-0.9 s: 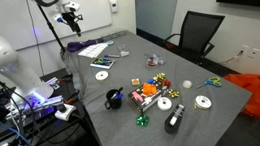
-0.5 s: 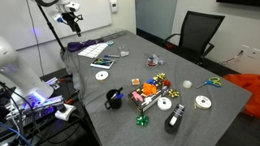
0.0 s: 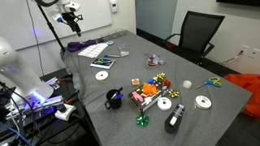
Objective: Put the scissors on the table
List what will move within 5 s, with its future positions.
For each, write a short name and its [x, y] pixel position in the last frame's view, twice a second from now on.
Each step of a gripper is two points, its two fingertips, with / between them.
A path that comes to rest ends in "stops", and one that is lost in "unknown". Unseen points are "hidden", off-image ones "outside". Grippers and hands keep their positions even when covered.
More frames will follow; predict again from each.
gripper: [80, 35]/[75, 31] [81, 36]/[76, 31] [90, 41]/[88, 35] [96, 48]/[97, 43] [98, 50]/[99, 45] [99, 50]/[100, 46] [103, 54]/[104, 49] [104, 61]/[105, 56] [105, 62]/[106, 58] [107, 64]/[107, 61] [107, 62]/[107, 61]

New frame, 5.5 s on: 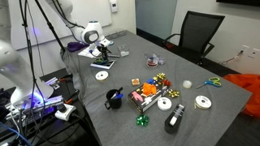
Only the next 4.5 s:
blue and green scissors: [103, 62] [102, 57] [103, 49] [109, 38] [121, 37] [125, 43] [125, 46] [125, 49] stops
gripper: [107, 62]/[107, 61] [106, 59]/[106, 58] [106, 50]/[106, 48] [112, 38]/[113, 37] [124, 36]/[125, 35] [129, 41]/[130, 40] [128, 49]/[129, 47] [126, 49]/[128, 46] [123, 47]/[125, 43] [116, 48]/[117, 43]

